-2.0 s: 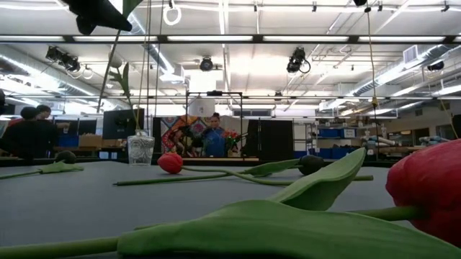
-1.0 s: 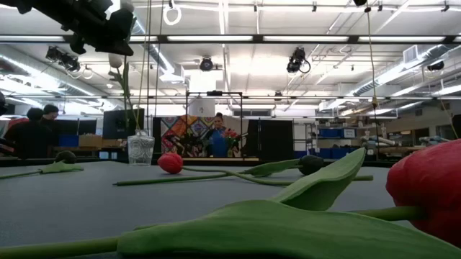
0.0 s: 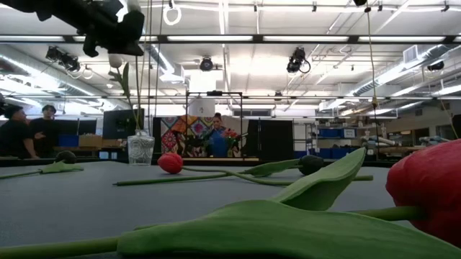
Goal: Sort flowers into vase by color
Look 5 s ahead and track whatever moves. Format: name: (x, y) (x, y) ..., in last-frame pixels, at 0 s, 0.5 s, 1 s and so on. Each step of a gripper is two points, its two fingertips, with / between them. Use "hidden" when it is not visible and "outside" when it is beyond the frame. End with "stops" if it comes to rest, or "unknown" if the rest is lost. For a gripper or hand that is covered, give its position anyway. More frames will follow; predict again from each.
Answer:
white tulip: (135, 59) (139, 66) (142, 77) (144, 83) (147, 87) (151, 88) (154, 90) stops
robot's left gripper: (142, 53)/(143, 53) (147, 61)/(147, 60) (147, 70)/(148, 70) (147, 86)/(150, 85) (138, 84)/(146, 83) (133, 59)/(139, 57) (126, 30)/(130, 29) (129, 24)/(130, 15) outside outside outside

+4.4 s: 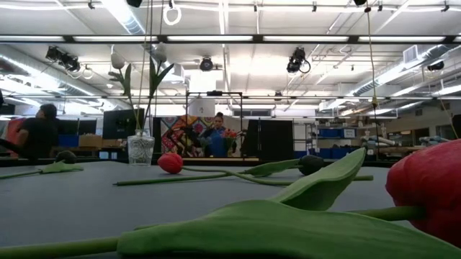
black tulip: (243, 172) (243, 172) (243, 172) (243, 172) (243, 172) (243, 172) (243, 172) (243, 172) (245, 172) (253, 173) (260, 173)
robot's left gripper: outside outside outside (178, 7)/outside (172, 13)/outside (155, 32)/(154, 19) (155, 34)/(154, 22) (158, 9)/outside outside (162, 8)/outside (165, 12)/outside
robot's right gripper: outside outside (294, 14)/(299, 24) (301, 81)/(313, 87) (316, 122)/(333, 128) (280, 147)/(296, 155) (262, 141)/(285, 154) (254, 141)/(272, 151) (261, 144)/(281, 155) (285, 165)/(304, 174) (286, 169)/(297, 175)

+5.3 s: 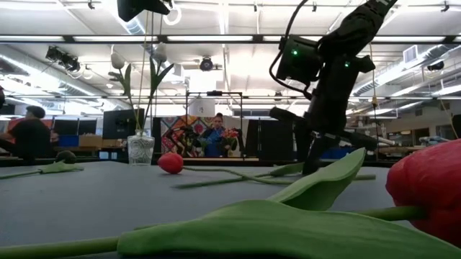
black tulip: (265, 173) (270, 139) (276, 105) (263, 75) (225, 50) (198, 31) (186, 23) (176, 16) (174, 19) stops
red tulip: (243, 173) (252, 173) (260, 172) (265, 172) stops
robot's left gripper: (168, 15)/(170, 3) (170, 18)/(173, 6) (168, 21)/(170, 9) (167, 18)/(170, 6) (190, 3)/outside outside outside outside outside outside outside
robot's right gripper: (300, 174)/(303, 176) (293, 157)/(294, 158) (282, 102)/(282, 102) (244, 21)/(245, 21) outside outside outside outside outside outside outside

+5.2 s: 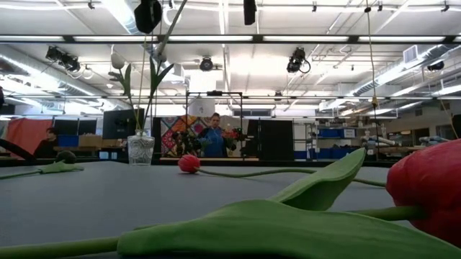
black tulip: (174, 24) (175, 25) (171, 29) (146, 36) (135, 51) (139, 57) (143, 60) (145, 61) (147, 63) (149, 66) (152, 72)
robot's left gripper: outside outside (164, 15)/(166, 2) outside outside outside outside outside stops
robot's right gripper: outside outside outside (145, 9)/(145, 9) (130, 44)/(131, 44) (141, 54)/(141, 54) (141, 45)/(142, 45) (145, 54)/(145, 54) (145, 55)/(145, 55) (142, 54)/(142, 54) (148, 64)/(150, 65)

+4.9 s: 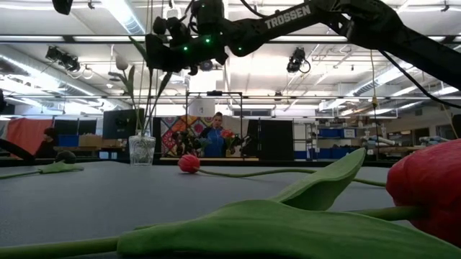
black tulip: (151, 70) (153, 76) (154, 79) (154, 83) stops
robot's left gripper: outside outside outside outside (108, 12)/(109, 3) (108, 30)/(110, 21) (106, 52)/(112, 44) (95, 76)/(105, 70) (82, 102)/(96, 99) (56, 115)/(80, 116) (45, 152)/(72, 153)
robot's right gripper: (147, 64)/(148, 64) (148, 68)/(151, 70) (148, 79)/(152, 81) (144, 63)/(155, 70) (154, 55)/(165, 62) (172, 17)/(183, 28) (183, 43)/(196, 54) (222, 56)/(234, 72) (232, 55)/(244, 75) (242, 66)/(256, 88) (243, 77)/(257, 103)

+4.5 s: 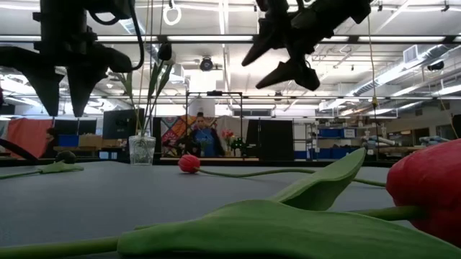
black tulip: (49, 167) (49, 167) (54, 164) (81, 147) (140, 106) (196, 55) (202, 36) (198, 31) (191, 30) (191, 32) (194, 26)
robot's left gripper: (56, 115)/(80, 116) (45, 152)/(72, 153) (41, 175)/(63, 175) (55, 175)/(57, 175) (172, 97)/(173, 96) (209, 38)/(209, 38) (213, 20)/(213, 19) (209, 11)/(209, 10) (205, 11)/(206, 9) (202, 24)/(204, 6) (203, 9)/(203, 8)
robot's right gripper: (242, 66)/(256, 88) (243, 77)/(257, 103) (242, 77)/(257, 103) (241, 77)/(254, 101) (226, 31)/(232, 60) (224, 17)/(228, 47) (209, 0)/(211, 25) (200, 0)/(200, 12) (199, 1)/(200, 3) outside outside

